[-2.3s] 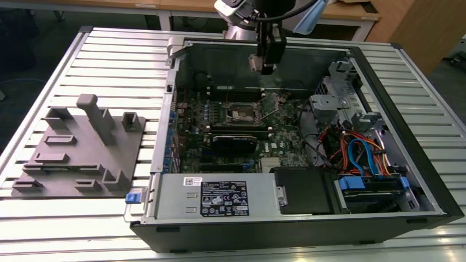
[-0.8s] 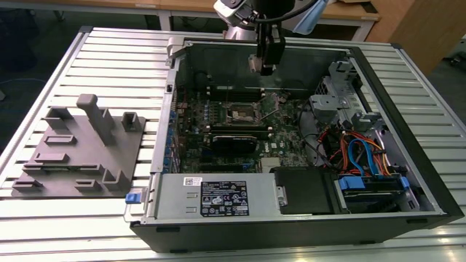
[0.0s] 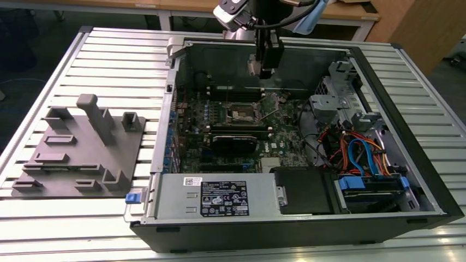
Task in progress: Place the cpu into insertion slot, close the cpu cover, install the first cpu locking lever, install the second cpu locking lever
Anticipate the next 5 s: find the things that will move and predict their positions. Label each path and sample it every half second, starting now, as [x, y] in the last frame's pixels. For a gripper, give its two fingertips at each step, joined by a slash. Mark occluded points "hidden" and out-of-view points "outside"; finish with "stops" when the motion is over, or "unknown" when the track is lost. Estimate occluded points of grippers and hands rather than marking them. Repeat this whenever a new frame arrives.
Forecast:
square silver CPU chip: [261, 68] [261, 68] [261, 68] [260, 69] [259, 72] [258, 74] [257, 76] stops
gripper: [263, 83]/[260, 69] [263, 83]/[259, 69] [263, 83]/[259, 69] [263, 84]/[259, 70] [262, 87]/[258, 73] [260, 89]/[256, 76] [259, 91]/[256, 77] stops

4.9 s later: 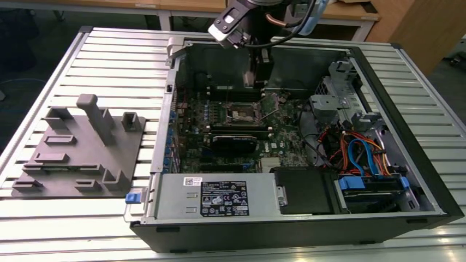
square silver CPU chip: [256, 79] [254, 81] [253, 83] [253, 84] [253, 85] [253, 85] [253, 86] [253, 87] [252, 90] [250, 93] [249, 95]
gripper: [257, 93]/[254, 79] [256, 96]/[253, 82] [255, 98]/[253, 85] [255, 99]/[252, 85] [255, 99]/[252, 85] [255, 99]/[252, 85] [255, 99]/[252, 85] [254, 101]/[252, 87] [253, 104]/[251, 90] [252, 106]/[249, 93] [250, 109]/[247, 95]

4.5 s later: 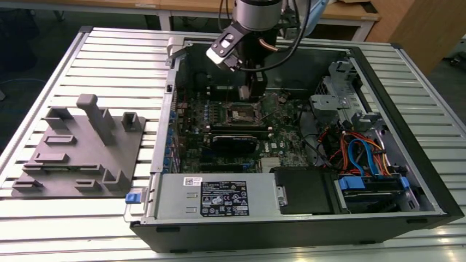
square silver CPU chip: [250, 93] [249, 95] [247, 98] [247, 101] [246, 104] [245, 106] [245, 107] [244, 109] stops
gripper: [252, 106]/[249, 93] [250, 109]/[247, 95] [248, 112]/[246, 98] [248, 114]/[245, 101] [247, 118]/[245, 104] [246, 120]/[244, 106] [246, 121]/[244, 107] [246, 122]/[243, 109] stops

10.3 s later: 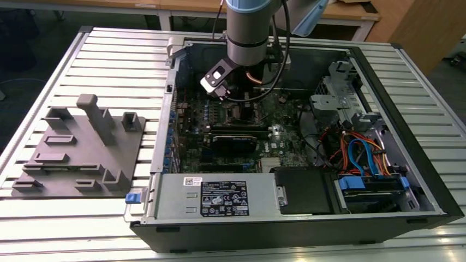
gripper: [243, 126]/[242, 111] [243, 126]/[242, 111] [243, 126]/[242, 110] [243, 126]/[242, 110] [243, 125]/[242, 110] [243, 125]/[242, 110] [243, 126]/[242, 110] [244, 125]/[242, 108] [244, 123]/[242, 107] [243, 119]/[242, 109] [243, 116]/[243, 112]

